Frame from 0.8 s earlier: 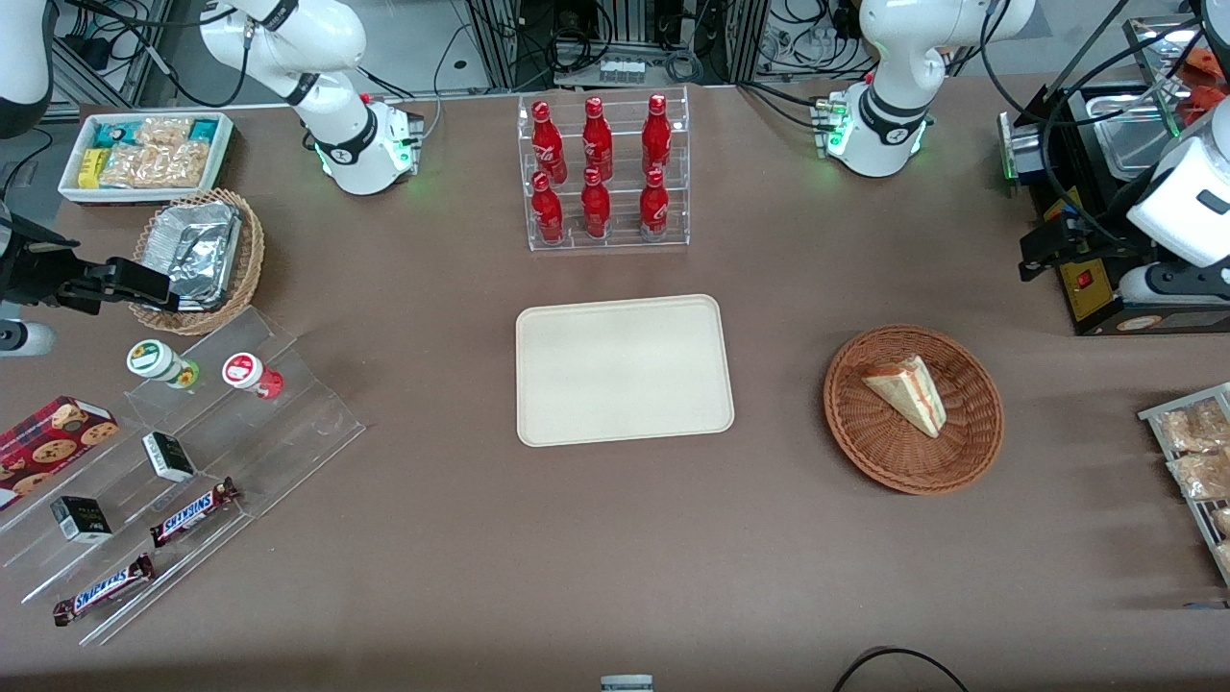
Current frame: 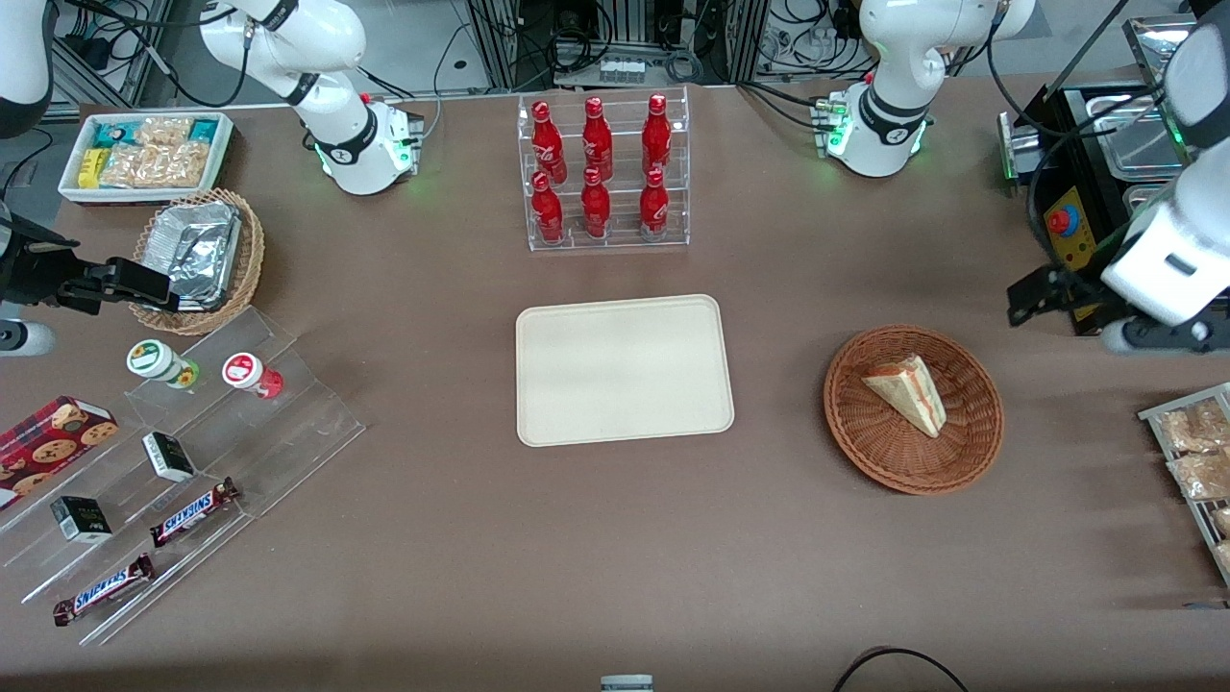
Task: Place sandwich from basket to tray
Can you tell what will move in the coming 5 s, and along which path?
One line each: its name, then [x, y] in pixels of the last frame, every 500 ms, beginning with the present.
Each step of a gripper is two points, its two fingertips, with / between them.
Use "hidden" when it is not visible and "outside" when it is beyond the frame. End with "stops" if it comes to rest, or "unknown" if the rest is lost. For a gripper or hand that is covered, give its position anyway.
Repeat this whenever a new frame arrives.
wrapped triangular sandwich: [907, 392] [907, 392] [907, 392] [907, 392] [907, 392] [907, 392] [902, 392] [864, 388] [825, 384] [766, 378] [690, 370]
gripper: [1013, 321]/[1091, 320] [953, 385]/[1013, 367] [914, 407]/[953, 374] [905, 391]/[942, 357] [903, 392]/[937, 359] [894, 400]/[926, 367] [896, 395]/[915, 375] [898, 385]/[907, 376] [864, 359]/[873, 354] [730, 363]/[739, 360] [639, 350]/[648, 349]

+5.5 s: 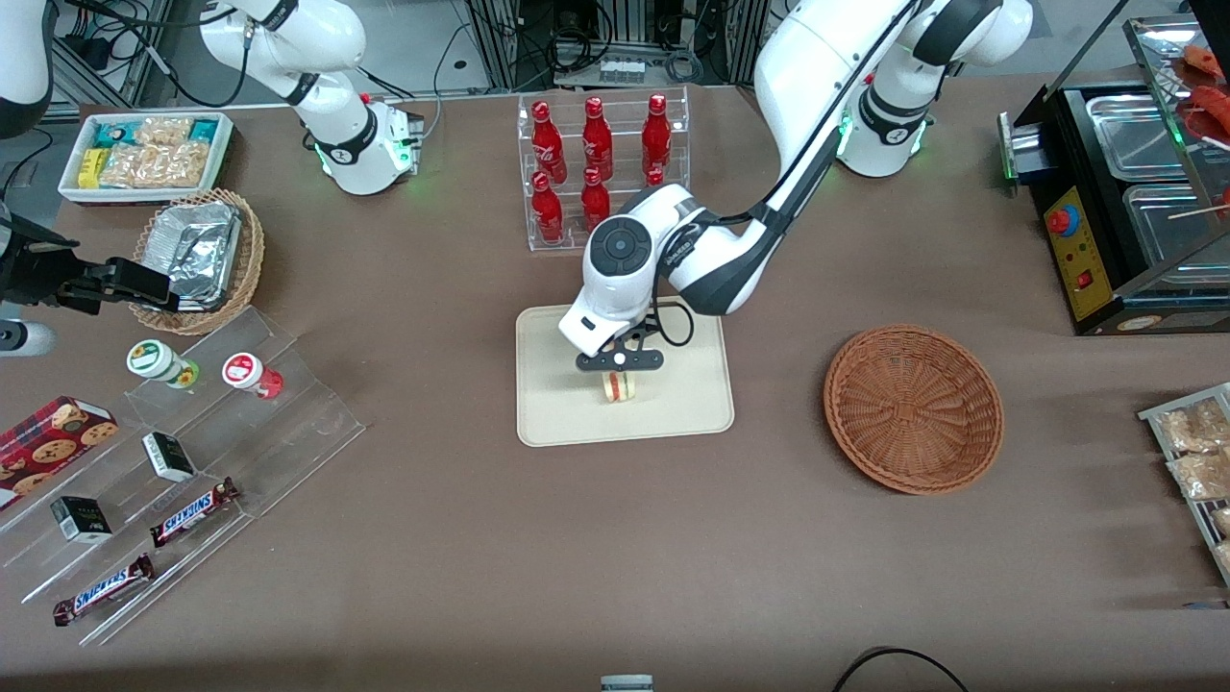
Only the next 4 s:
gripper: [612, 342]/[620, 341] [615, 344]/[623, 343] [608, 345]/[631, 344] [592, 349]/[644, 346] [663, 355]/[723, 344] [771, 348]/[838, 338] [870, 315]/[943, 309] [959, 279]/[1037, 275] [1002, 265]/[1079, 264]

